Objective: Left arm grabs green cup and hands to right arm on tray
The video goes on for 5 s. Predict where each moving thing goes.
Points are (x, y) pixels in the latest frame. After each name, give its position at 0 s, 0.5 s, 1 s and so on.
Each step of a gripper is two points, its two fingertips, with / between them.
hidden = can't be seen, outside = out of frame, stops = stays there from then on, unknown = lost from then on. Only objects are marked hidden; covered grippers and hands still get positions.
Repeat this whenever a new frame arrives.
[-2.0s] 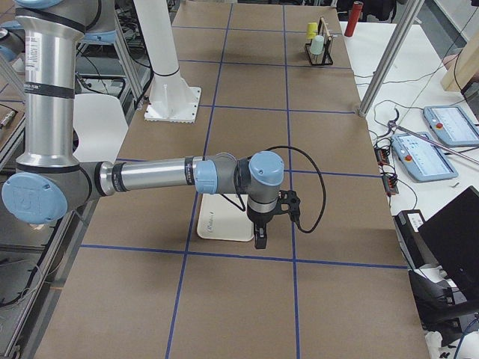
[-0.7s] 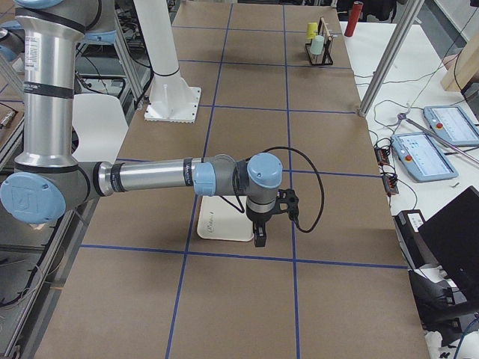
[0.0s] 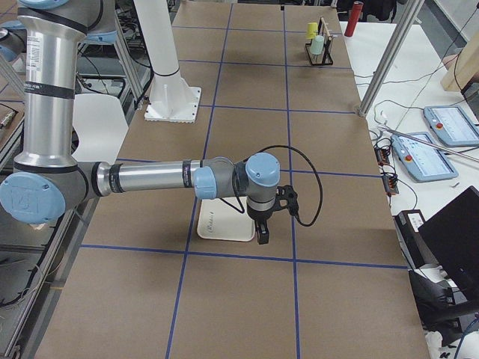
pale green cup: (317, 45) (317, 45) (317, 45) (317, 45) (317, 45) (317, 45) (317, 44) (318, 44) (319, 43) (320, 31) (312, 32)
robot's left gripper: (283, 6)/(283, 12) (298, 19)/(298, 27) (308, 29)/(309, 38) (315, 32)/(315, 42) (317, 34)/(318, 45) (317, 37)/(317, 47) (316, 38)/(317, 48) (317, 39)/(317, 49) (319, 40)/(319, 47) (322, 25)/(323, 33) (311, 20)/(313, 27)
robot's right gripper: (256, 216)/(261, 240) (254, 214)/(260, 238) (253, 214)/(260, 238) (253, 215)/(259, 238) (253, 215)/(259, 239) (252, 215)/(259, 239) (252, 215)/(259, 239) (253, 215)/(259, 239) (253, 215)/(259, 238) (253, 214)/(260, 238) (265, 197)/(271, 219)

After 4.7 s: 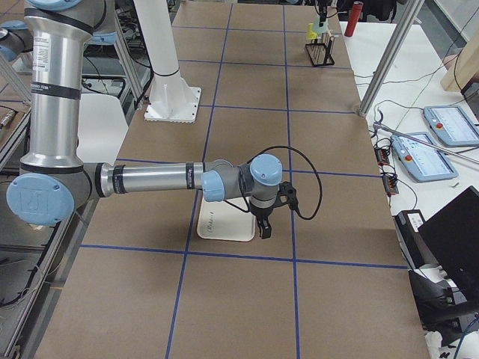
pale green cup: (320, 25) (306, 38) (292, 52) (278, 63) (273, 59) (267, 53) (262, 45) (257, 46) (254, 49) (251, 51) (248, 53)
robot's left gripper: (320, 19)/(321, 27) (301, 29)/(304, 35) (288, 51)/(293, 52) (276, 65)/(283, 62) (271, 63)/(280, 58) (265, 54)/(274, 45) (259, 46)/(269, 37) (253, 49)/(264, 41) (251, 52)/(262, 43) (246, 54)/(258, 46) (244, 57)/(255, 48)
robot's right gripper: (256, 211)/(263, 234) (271, 182)/(278, 203) (278, 146)/(281, 165) (272, 110)/(272, 130) (266, 88)/(264, 109) (260, 69)/(257, 90) (254, 62)/(251, 81) (255, 56)/(251, 75) (253, 55)/(250, 72) (250, 55)/(247, 70) (248, 56)/(246, 67)

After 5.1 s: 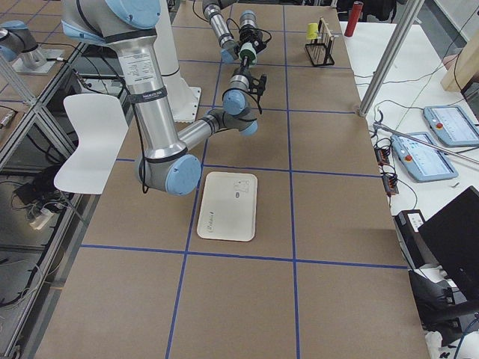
pale green cup: (248, 54) (250, 60) (252, 66) (254, 72) hidden hidden hidden hidden hidden (240, 192) (235, 193)
robot's left gripper: (244, 57)/(255, 49) (242, 57)/(256, 47) (247, 48)/(262, 36) (264, 38)/(275, 26) (279, 27)/(285, 18) (288, 18)/(293, 12) (295, 13)/(300, 11) (302, 5)/(305, 7) outside/(295, 5) outside/(287, 5) outside/(286, 5)
robot's right gripper: (248, 57)/(246, 65) (247, 61)/(247, 62) (247, 63)/(247, 64) (255, 84)/(255, 85) (272, 107)/(271, 108) (283, 141)/(283, 142) (279, 184)/(279, 185) (271, 187)/(271, 188) (252, 194)/(252, 195) (241, 196)/(241, 197) (233, 198)/(234, 199)

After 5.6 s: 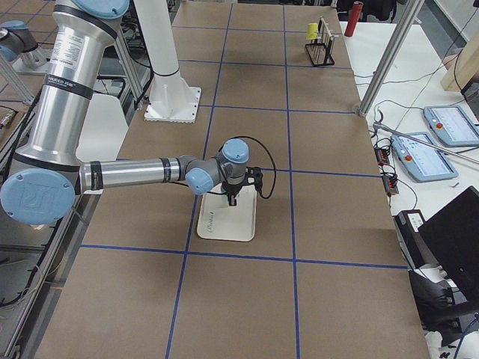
robot's left gripper: outside/(286, 5) outside/(286, 4) outside/(286, 4) outside/(284, 4) (278, 0)/(278, 7) outside/(278, 3) stops
robot's right gripper: (231, 201)/(231, 202) (230, 203)/(230, 206) (235, 191)/(236, 206) (251, 186)/(251, 207) (269, 184)/(271, 206) (272, 187)/(274, 209) (271, 190)/(273, 212) stops

